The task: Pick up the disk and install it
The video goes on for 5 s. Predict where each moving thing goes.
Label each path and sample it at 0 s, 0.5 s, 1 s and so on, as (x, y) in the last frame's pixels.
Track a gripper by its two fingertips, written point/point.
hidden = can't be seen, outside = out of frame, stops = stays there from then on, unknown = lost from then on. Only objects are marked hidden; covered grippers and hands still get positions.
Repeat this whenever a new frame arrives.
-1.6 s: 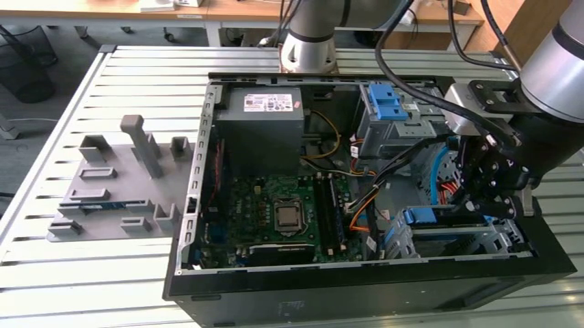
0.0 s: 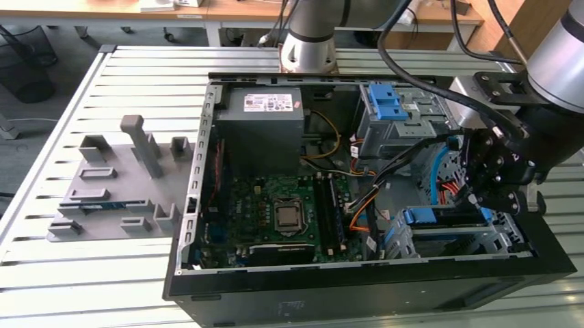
gripper: (460, 202)/(462, 207) (461, 204)/(461, 204) (461, 204)/(461, 204) (461, 204)/(461, 204) (461, 204)/(461, 204) (461, 204)/(461, 204) (455, 204)/(455, 205) (451, 204)/(451, 205) (456, 199)/(456, 199) (451, 197)/(452, 197) (451, 193)/(451, 194)

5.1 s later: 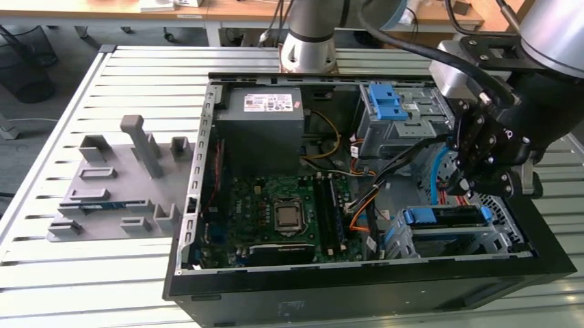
gripper: (452, 192)/(452, 192) (456, 186)/(456, 187) (457, 179)/(457, 179) (452, 169)/(452, 169) (447, 159)/(447, 159) (445, 152)/(446, 152) (444, 147)/(444, 148) (444, 145)/(444, 145) (444, 140)/(446, 145) (442, 134)/(446, 143) (442, 132)/(446, 141)

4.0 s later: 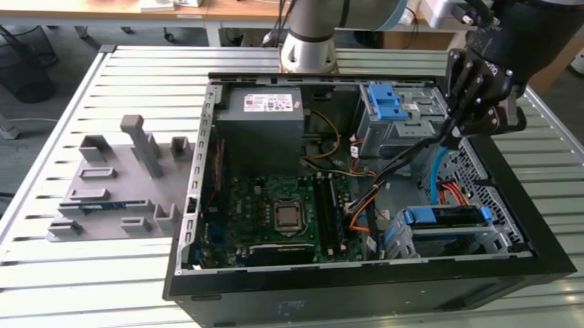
gripper: (444, 140)/(446, 145) (442, 134)/(446, 143) (442, 132)/(446, 141) (443, 135)/(447, 143) (443, 139)/(447, 147) (445, 144)/(449, 152) (448, 150)/(453, 158) (448, 155)/(453, 162) (448, 159)/(453, 166) (448, 163)/(453, 171) (447, 169)/(449, 173)

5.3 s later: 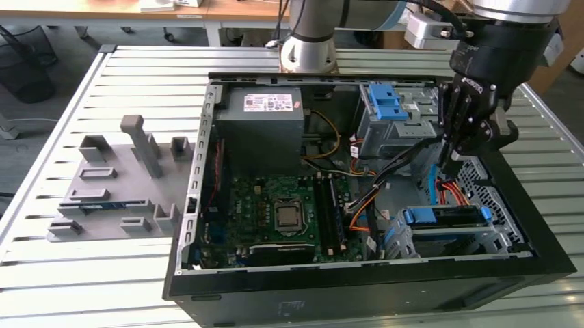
gripper: (446, 169)/(448, 172) (442, 165)/(444, 169) (444, 169)/(446, 173) (443, 172)/(444, 175) (444, 180)/(446, 184) (445, 182)/(447, 186) (444, 183)/(445, 187) (444, 188)/(446, 192) (443, 189)/(445, 194) (443, 191)/(445, 195) (444, 195)/(446, 199)

